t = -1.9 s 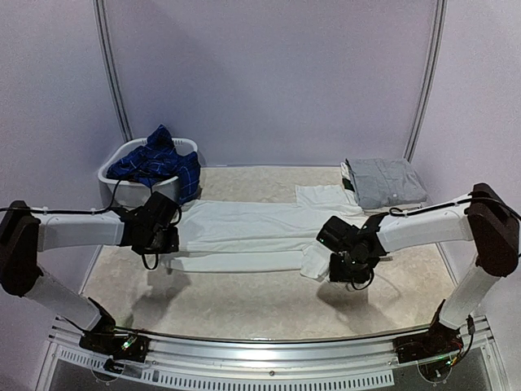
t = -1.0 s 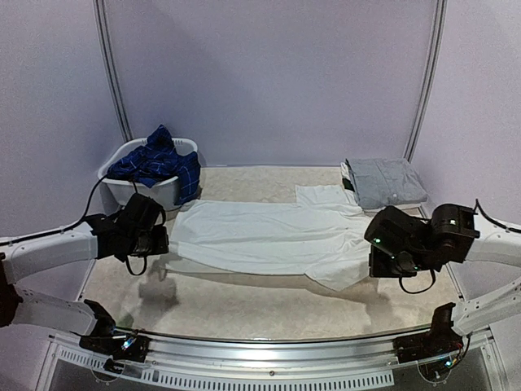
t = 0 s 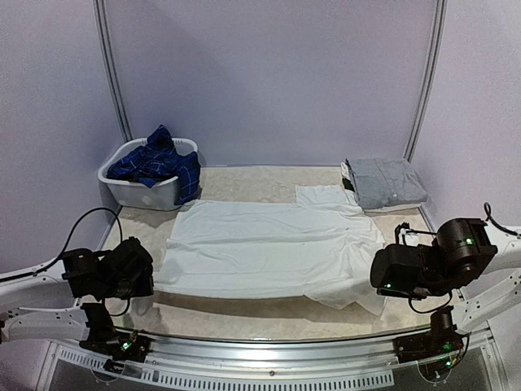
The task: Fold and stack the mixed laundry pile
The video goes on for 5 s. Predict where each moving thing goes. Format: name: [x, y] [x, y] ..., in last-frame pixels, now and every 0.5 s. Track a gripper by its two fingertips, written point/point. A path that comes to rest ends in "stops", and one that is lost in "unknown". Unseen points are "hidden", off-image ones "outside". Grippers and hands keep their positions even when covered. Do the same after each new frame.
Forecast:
robot's left gripper: [148, 283]/[149, 283] [156, 294]/[157, 294] [157, 296]/[157, 296] [156, 279]/[156, 279] [158, 274]/[159, 274] [163, 272]/[164, 273] [165, 266]/[165, 266] [163, 263]/[167, 263] [139, 258]/[172, 258] [140, 281]/[164, 279] [157, 280]/[167, 278]
robot's right gripper: [383, 280]/[383, 280] [385, 273]/[385, 273] [391, 275]/[392, 275] [386, 258]/[387, 258] [388, 244]/[388, 244] [381, 239]/[381, 239] [368, 233]/[368, 233] [361, 227]/[369, 224] [361, 232]/[394, 224] [371, 245]/[405, 245] [380, 265]/[413, 272]

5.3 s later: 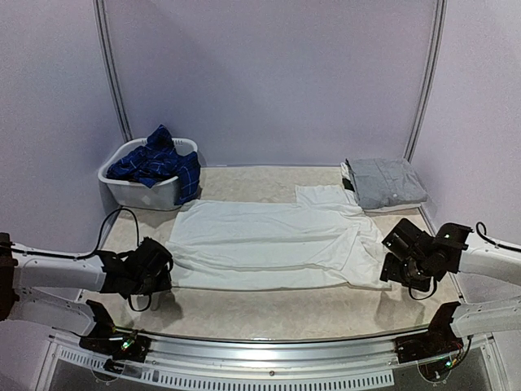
robot's left gripper: [161, 279]/[164, 278] [163, 278]/[163, 278] [162, 278]/[162, 278] [159, 278]/[159, 278] [156, 279]/[156, 279] [139, 278]/[166, 271] [144, 251]/[174, 247] [157, 252]/[188, 253] stops
robot's right gripper: [385, 272]/[412, 280] [389, 278]/[405, 285] [383, 282]/[393, 287] [393, 275]/[393, 275] [396, 279]/[403, 281] [396, 264]/[425, 275] [371, 244]/[401, 251] [332, 255]/[356, 259] [328, 269]/[347, 273] [335, 270]/[339, 271] [333, 262]/[333, 262]

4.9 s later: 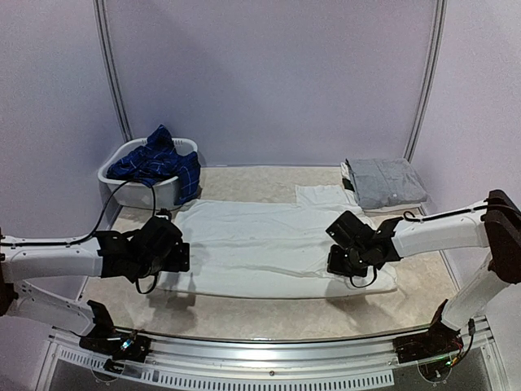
robot's left gripper: [159, 251]/[189, 253] [158, 251]/[188, 253] [157, 252]/[187, 255] [157, 253]/[187, 255] [165, 244]/[194, 247] [173, 241]/[202, 246] [180, 238]/[208, 244] stops
robot's right gripper: [335, 267]/[335, 267] [323, 248]/[324, 248] [315, 243]/[319, 244] [300, 223]/[314, 224] [315, 175]/[336, 178] [319, 183]/[337, 186] [317, 184]/[334, 188] [319, 184]/[326, 187] [316, 189]/[316, 189] [317, 190]/[317, 190] [316, 180]/[316, 180]

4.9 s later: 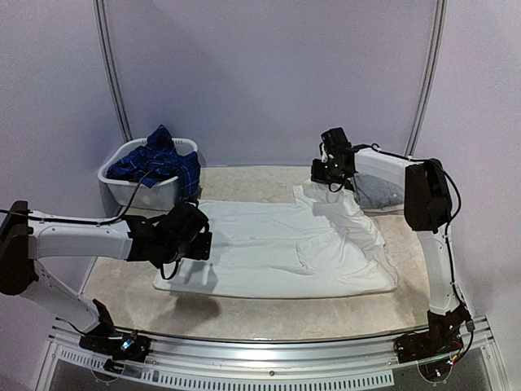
white t-shirt: [278, 248] [278, 249] [276, 251] [276, 252] [274, 256] stops
robot's left gripper: [180, 237]/[208, 242] [186, 230]/[213, 235] [185, 222]/[212, 224] [182, 209]/[206, 206] [181, 206]/[205, 203] [179, 210]/[198, 202] [192, 204]/[203, 196] [199, 211]/[211, 203] [201, 213]/[211, 207] [204, 209]/[211, 204] [207, 204]/[207, 204]
robot's right gripper: [315, 178]/[315, 178] [320, 196]/[320, 196] [329, 208]/[329, 208] [338, 202]/[338, 202] [353, 226]/[353, 226] [356, 234]/[357, 234] [360, 236]/[360, 236] stops

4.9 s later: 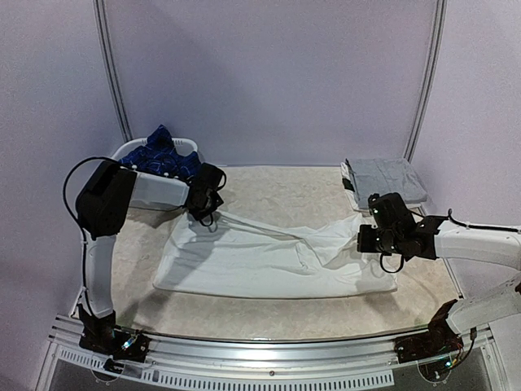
robot's left gripper: [208, 206]/[208, 206] [198, 193]/[198, 193] [193, 210]/[193, 210] [188, 221]/[188, 221] [168, 233]/[194, 224] [177, 225]/[207, 222] [182, 231]/[210, 230] [186, 234]/[214, 234] [190, 235]/[217, 235] [190, 233]/[217, 233] [182, 233]/[209, 233]
robot's right gripper: [361, 237]/[361, 237] [367, 228]/[367, 228] [368, 232]/[368, 232] [365, 243]/[365, 243] [360, 246]/[370, 247] [349, 244]/[365, 246] [354, 251]/[356, 252] [363, 243]/[364, 243] [358, 260]/[369, 260] [339, 235]/[340, 235] [322, 260]/[322, 260]

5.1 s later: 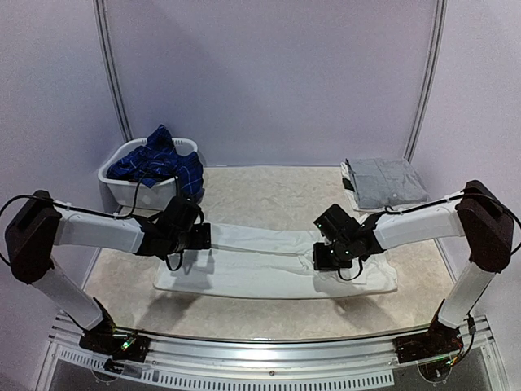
white t-shirt: [277, 261] [276, 261] [276, 261] [274, 260] [266, 253] [250, 251] [245, 244] [251, 242] [262, 246] [268, 251] [268, 257]
robot's left gripper: [181, 233]/[209, 234] [181, 233]/[207, 234] [188, 227]/[214, 228] [198, 229]/[223, 233] [183, 237]/[208, 238] [164, 254]/[190, 252] [173, 263]/[198, 259] [196, 264]/[219, 259] [226, 277]/[248, 274] [243, 286]/[265, 284] [220, 288]/[244, 286]
robot's right gripper: [318, 264]/[318, 264] [308, 273]/[309, 273] [328, 256]/[335, 256] [332, 263]/[339, 263] [323, 245]/[330, 244] [302, 221]/[309, 221] [291, 202]/[298, 203] [288, 192]/[294, 195] [285, 190]/[292, 193] [266, 193]/[274, 197] [266, 194]/[274, 197]

